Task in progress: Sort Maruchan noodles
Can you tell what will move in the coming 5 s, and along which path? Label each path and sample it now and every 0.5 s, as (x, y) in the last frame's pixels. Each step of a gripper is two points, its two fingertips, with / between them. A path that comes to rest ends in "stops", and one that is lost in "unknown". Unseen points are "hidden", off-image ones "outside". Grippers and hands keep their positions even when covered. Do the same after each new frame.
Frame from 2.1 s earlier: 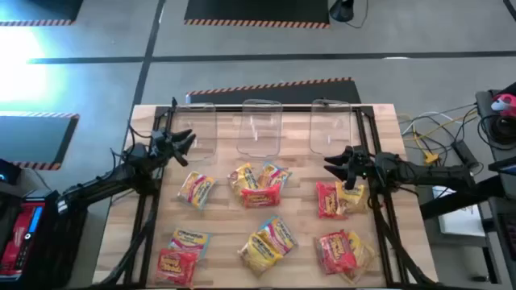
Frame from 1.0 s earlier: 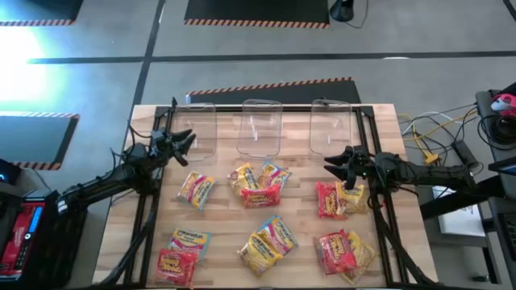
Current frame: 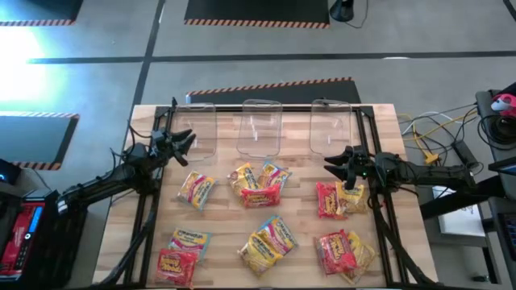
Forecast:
robot's left gripper: (193, 131)/(196, 135) (193, 131)/(196, 135) (193, 131)/(196, 135) (193, 131)/(196, 135) (193, 130)/(196, 134) (192, 130)/(195, 134) (192, 130)/(195, 133) (192, 130)/(194, 132) (191, 128)/(193, 130) (196, 138)/(200, 139) (198, 150)/(203, 151)

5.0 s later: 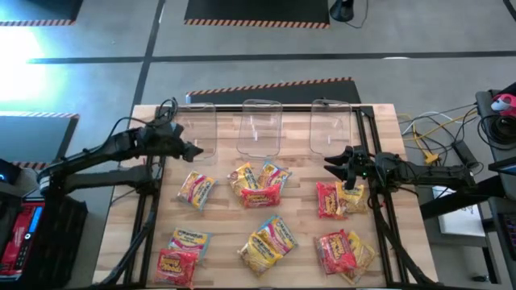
robot's left gripper: (198, 150)/(203, 151) (201, 164)/(208, 167) (203, 184)/(211, 190) (224, 188)/(230, 195) (243, 195)/(246, 206) (251, 186)/(253, 199) (258, 185)/(258, 199) (260, 187)/(260, 203) (259, 192)/(260, 204) (259, 195)/(259, 201) (264, 195)/(264, 199)

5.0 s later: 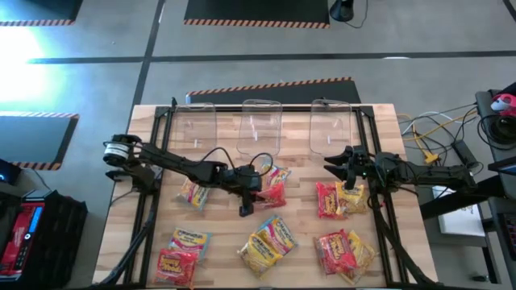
red ramen packet: (268, 196) (270, 183) (244, 151) (213, 120) (199, 109) (195, 110) (191, 110) (192, 114) stops
robot's left gripper: (264, 195)/(264, 199) (263, 180)/(264, 184) (239, 138)/(239, 142) (209, 120)/(210, 124) (199, 111)/(201, 114) (191, 115)/(192, 118) (188, 116)/(190, 119) (191, 120)/(193, 123) (188, 119)/(190, 122) (187, 118)/(190, 122) (186, 109)/(189, 113)

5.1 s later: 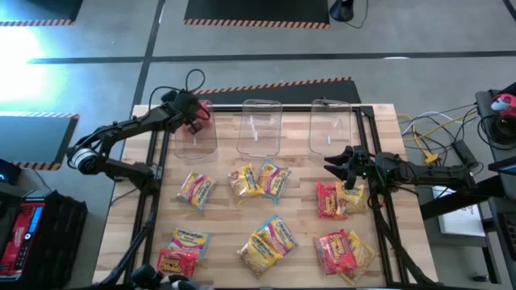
robot's left gripper: (187, 107)/(190, 111) (185, 99)/(189, 103) (196, 119)/(201, 123) (210, 141)/(214, 147) (231, 174)/(235, 183) (244, 205)/(248, 218) (246, 222)/(245, 239) (249, 229)/(245, 242) (253, 234)/(248, 247) (253, 237)/(248, 249) (253, 243)/(248, 255)

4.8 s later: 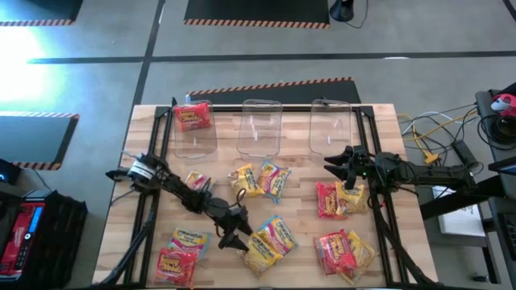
yellow ramen packet: (260, 254) (260, 254) (260, 257) (260, 260) (258, 261) (259, 259) (262, 253) (268, 230) (272, 191) (270, 156) (265, 133)
robot's left gripper: (253, 240)/(248, 253) (255, 246)/(249, 259) (260, 252)/(254, 264) (258, 254)/(254, 263) (257, 258)/(254, 262) (255, 257)/(252, 261) (260, 249)/(258, 252) (265, 224)/(263, 228) (266, 186)/(264, 191) (261, 132)/(262, 136) (263, 114)/(264, 118)

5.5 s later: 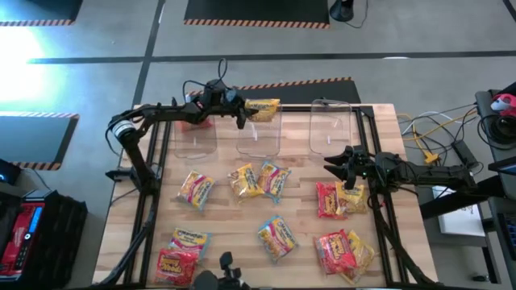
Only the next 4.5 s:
robot's left gripper: (256, 108)/(258, 111) (256, 107)/(258, 111) (257, 107)/(259, 112) (260, 104)/(262, 109) (271, 125)/(271, 130) (268, 144)/(269, 149) (248, 168)/(249, 174) (243, 184)/(245, 190) (245, 196)/(244, 203) (248, 184)/(251, 188)

